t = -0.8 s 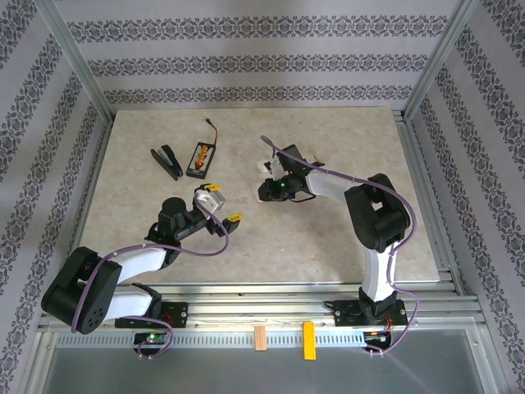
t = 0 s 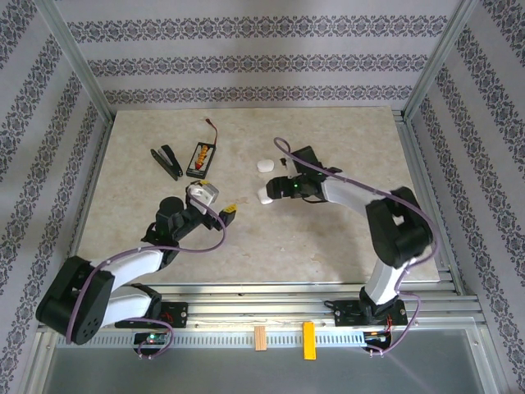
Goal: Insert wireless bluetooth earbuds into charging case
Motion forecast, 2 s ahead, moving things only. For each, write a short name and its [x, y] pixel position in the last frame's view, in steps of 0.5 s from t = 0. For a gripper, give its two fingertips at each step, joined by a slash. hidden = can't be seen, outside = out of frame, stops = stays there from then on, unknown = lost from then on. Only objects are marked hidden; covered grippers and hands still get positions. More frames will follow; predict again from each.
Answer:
left gripper: [208, 183]/[235, 207] [164, 176]/[204, 188] [148, 190]/[188, 195] [148, 181]/[189, 185] [148, 181]/[189, 185]
right gripper: [285, 163]/[327, 170] [315, 171]/[356, 168] [334, 181]/[374, 181] [339, 178]/[380, 180] [339, 178]/[380, 180]

